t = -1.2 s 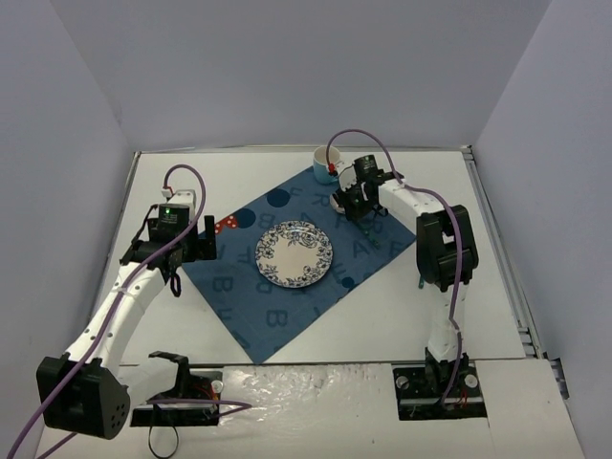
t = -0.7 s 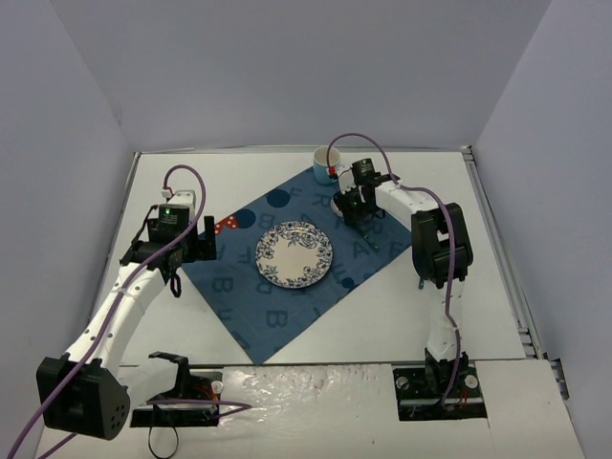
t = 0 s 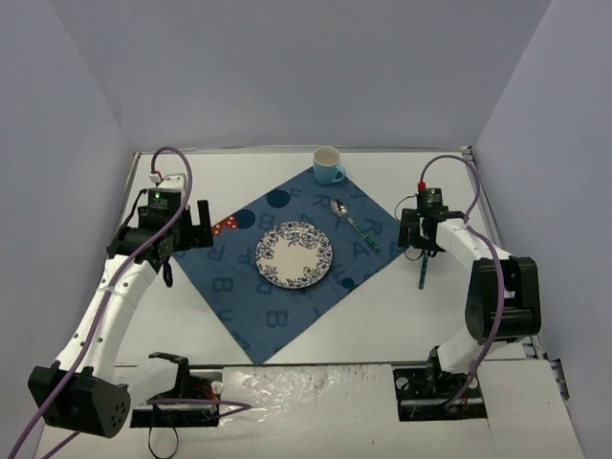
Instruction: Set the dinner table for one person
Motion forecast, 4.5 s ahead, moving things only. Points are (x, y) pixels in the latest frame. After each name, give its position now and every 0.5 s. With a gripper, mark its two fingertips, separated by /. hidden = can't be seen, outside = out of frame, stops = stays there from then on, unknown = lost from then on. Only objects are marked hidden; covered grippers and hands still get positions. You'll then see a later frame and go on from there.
fork with green handle: (426, 254) (426, 254) (383, 237) (321, 237) (253, 288) (244, 301) stops
robot's left gripper: (170, 239)/(207, 236) (171, 246)/(208, 243) (167, 244)/(204, 241) (147, 241)/(188, 236) (133, 249)/(175, 241) (132, 253)/(174, 244) (130, 254)/(173, 245) (125, 253)/(168, 243) (110, 261)/(155, 250) (100, 272)/(146, 260)
robot's right gripper: (406, 244)/(427, 247) (416, 257)/(428, 260) (427, 248)/(428, 248) (299, 237)/(300, 237) (247, 297)/(248, 297) (242, 297)/(243, 296) (243, 307)/(244, 306) (241, 282)/(264, 267) (411, 184)/(454, 189) (467, 210)/(512, 225)

